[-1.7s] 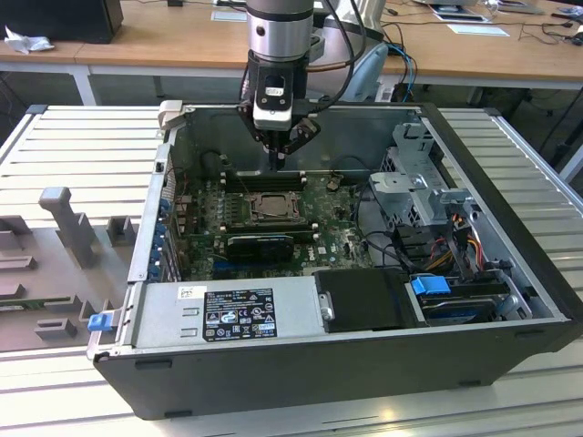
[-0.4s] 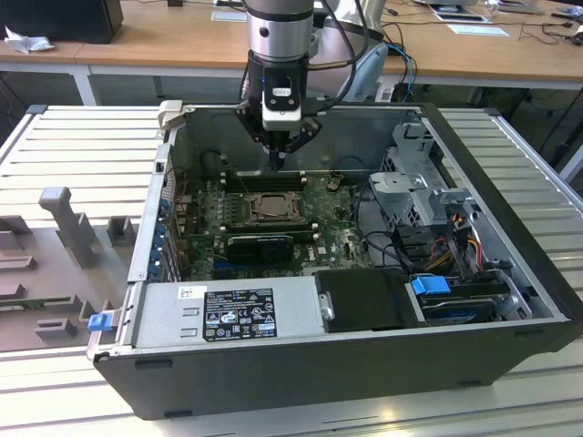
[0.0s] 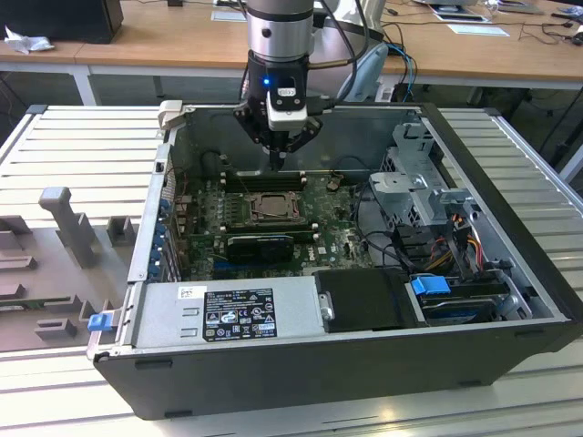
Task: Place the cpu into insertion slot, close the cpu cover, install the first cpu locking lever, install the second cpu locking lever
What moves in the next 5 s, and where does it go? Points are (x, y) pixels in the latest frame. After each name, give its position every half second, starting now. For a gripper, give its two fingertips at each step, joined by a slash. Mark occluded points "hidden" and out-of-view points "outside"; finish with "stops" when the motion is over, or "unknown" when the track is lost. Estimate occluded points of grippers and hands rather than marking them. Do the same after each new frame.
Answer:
gripper: (277, 169)/(276, 169) (277, 169)/(276, 169) (277, 169)/(276, 169) (276, 169)/(276, 169) (276, 169)/(276, 169) (276, 169)/(276, 169) (276, 169)/(276, 169) (274, 169)/(274, 169) (274, 170)/(274, 170) (273, 171)/(273, 171) (257, 173)/(256, 173)

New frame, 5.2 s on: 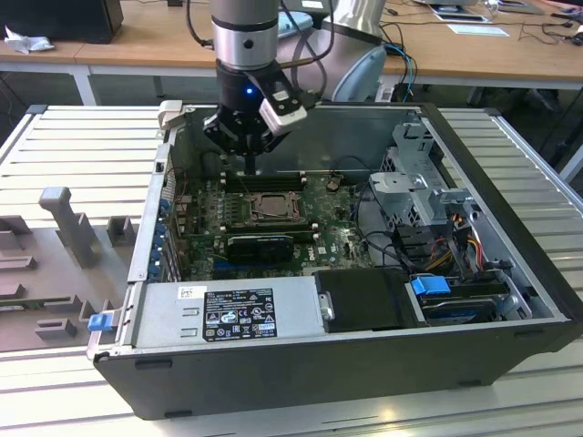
metal cpu locking lever: (240, 180) (240, 180) (240, 180) (240, 180) (240, 180) (240, 180) (243, 180) (250, 178) (262, 182) (269, 185) (269, 185)
gripper: (249, 174)/(248, 174) (232, 178)/(232, 178) (226, 180)/(226, 180) (226, 179)/(226, 179) (226, 176)/(225, 176) (225, 174)/(225, 174) (231, 173)/(231, 173) (243, 173)/(242, 173) (250, 173)/(250, 173) (259, 173)/(259, 173) (260, 171)/(260, 171)

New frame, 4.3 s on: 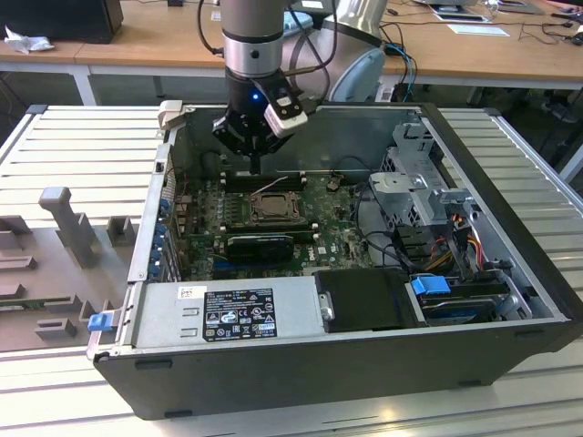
gripper: (256, 173)/(256, 173) (260, 171)/(260, 171) (262, 174)/(261, 174) (268, 178)/(268, 178) (273, 179)/(273, 179) (277, 180)/(277, 180) (279, 182)/(279, 182) (280, 185)/(280, 185) (281, 188)/(281, 188) stops

